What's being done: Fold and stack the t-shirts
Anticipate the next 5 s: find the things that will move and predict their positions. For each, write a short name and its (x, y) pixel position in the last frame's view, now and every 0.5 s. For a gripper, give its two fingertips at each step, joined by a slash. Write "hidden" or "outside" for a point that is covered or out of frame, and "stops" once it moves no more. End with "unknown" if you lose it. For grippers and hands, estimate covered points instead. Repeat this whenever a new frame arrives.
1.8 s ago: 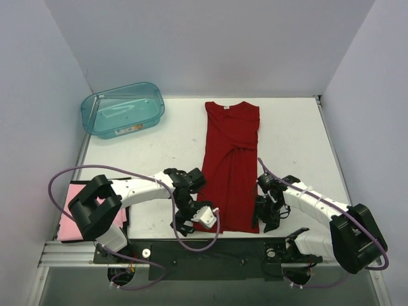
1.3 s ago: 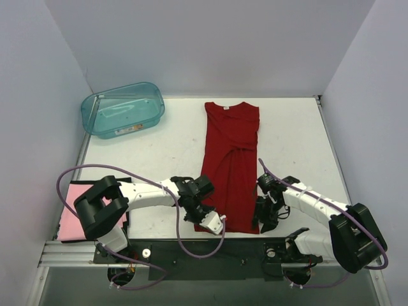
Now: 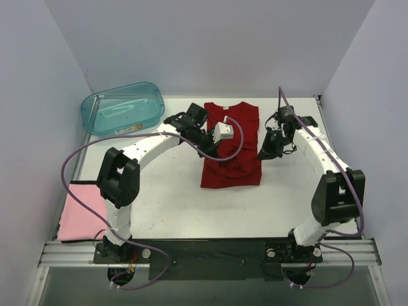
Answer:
red t-shirt: (232, 146) (233, 140) (233, 140) (233, 140) (233, 140) (233, 140) (233, 140) (233, 140) (231, 140) (225, 162) (219, 186)
robot's left gripper: (218, 158)/(218, 158) (216, 136)/(216, 136) (213, 126)/(218, 133) (216, 139)/(216, 143) (222, 154)/(222, 154) (214, 122)/(214, 123) (214, 135)/(215, 142) (213, 172)/(212, 182) (212, 175)/(212, 175) (199, 189)/(199, 189) (188, 194)/(188, 194)
robot's right gripper: (257, 158)/(259, 159) (257, 141)/(258, 142) (258, 136)/(265, 140) (262, 146)/(264, 147) (252, 148)/(253, 149) (253, 129)/(255, 129) (260, 155)/(272, 159) (253, 173)/(264, 180) (255, 175)/(257, 176) (252, 195)/(254, 196) (246, 208)/(248, 208)

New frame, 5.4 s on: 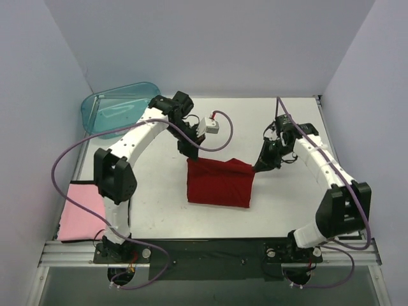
red t-shirt: (220, 182) (222, 177) (222, 175) (223, 175) (221, 175) (221, 175) (222, 176) (220, 174) (217, 176) stops
robot's left gripper: (197, 160)/(197, 160) (201, 151)/(202, 153) (190, 141)/(193, 143) (200, 183)/(202, 185) (193, 173)/(198, 177) (188, 187)/(197, 188) (195, 192)/(197, 192) (190, 191)/(190, 191) (187, 189)/(191, 190) (184, 176)/(190, 175) (191, 179)/(191, 179)
robot's right gripper: (253, 170)/(255, 171) (252, 157)/(255, 160) (257, 144)/(263, 146) (245, 159)/(246, 159) (250, 148)/(252, 149) (247, 147)/(257, 151) (244, 153)/(247, 154) (250, 150)/(251, 151) (248, 145)/(255, 150) (244, 177)/(253, 181) (244, 191)/(246, 192)

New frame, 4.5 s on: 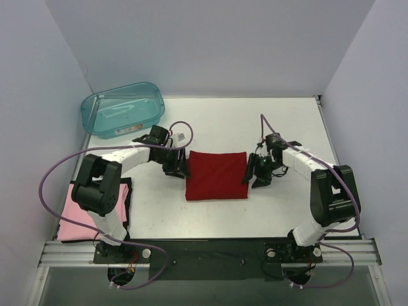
red t-shirt: (217, 176) (217, 176) (215, 176) (216, 176) (216, 173) (214, 170) (209, 168) (199, 173) (190, 180) (159, 196) (120, 197)
robot's left gripper: (184, 177)/(191, 176) (190, 179)/(190, 179) (185, 178)/(187, 177) (185, 161)/(191, 160) (193, 161)/(193, 161) (189, 159)/(190, 158) (176, 157)/(189, 154) (186, 165)/(195, 162) (183, 170)/(183, 170) (144, 181)/(144, 181) (104, 178)/(104, 178)
robot's right gripper: (243, 182)/(252, 186) (245, 191)/(246, 192) (246, 191)/(251, 194) (244, 159)/(251, 163) (240, 162)/(241, 163) (242, 159)/(245, 162) (246, 153)/(254, 158) (243, 163)/(251, 168) (250, 161)/(259, 165) (253, 162)/(263, 167) (255, 162)/(264, 167)

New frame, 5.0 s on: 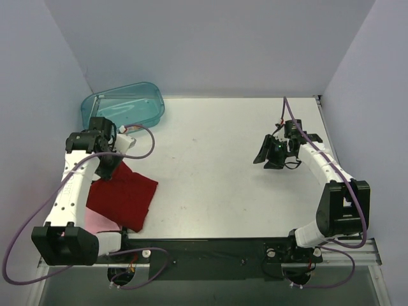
red t-shirt: (121, 196) (107, 200) (101, 202) (97, 203) stops
robot's left gripper: (107, 178)/(107, 178) (77, 188)/(77, 188) (69, 195)/(69, 195) (55, 186)/(65, 198) (79, 173)/(81, 174) (119, 171)/(128, 178) (125, 179)/(125, 179) (132, 183)/(132, 183) (142, 183)/(150, 191) (137, 160)/(155, 168) (125, 172)/(144, 172)
robot's right gripper: (255, 162)/(264, 167) (255, 163)/(264, 167) (255, 162)/(264, 167) (256, 162)/(265, 166) (256, 161)/(265, 166) (256, 161)/(264, 166) (256, 162)/(265, 167) (256, 162)/(265, 166) (257, 161)/(267, 166) (265, 156)/(278, 160) (273, 168)/(288, 171)

